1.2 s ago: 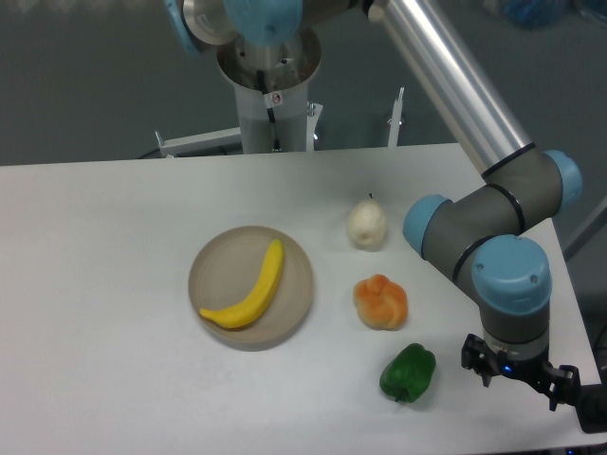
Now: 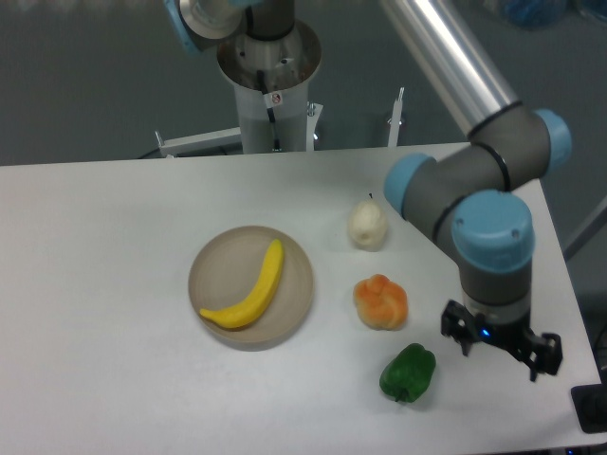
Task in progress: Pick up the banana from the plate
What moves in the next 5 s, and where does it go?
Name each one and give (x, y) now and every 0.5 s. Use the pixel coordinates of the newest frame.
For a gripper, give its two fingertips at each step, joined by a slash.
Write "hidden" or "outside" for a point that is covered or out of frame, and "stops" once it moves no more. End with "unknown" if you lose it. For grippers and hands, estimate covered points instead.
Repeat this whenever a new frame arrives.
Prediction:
yellow banana: (252, 294) (252, 294) (252, 294) (252, 294) (252, 294) (252, 294) (255, 293) (257, 292) (277, 287) (337, 271) (395, 260)
gripper: (535, 377)/(471, 353) (452, 316)/(396, 288) (367, 304)/(318, 279) (320, 291)/(273, 270) (295, 289)/(251, 267) (286, 292)/(244, 270) (276, 292)/(252, 280) (273, 291)/(256, 282) (297, 293)/(279, 284) (374, 269)/(355, 259) (435, 263)/(414, 252)

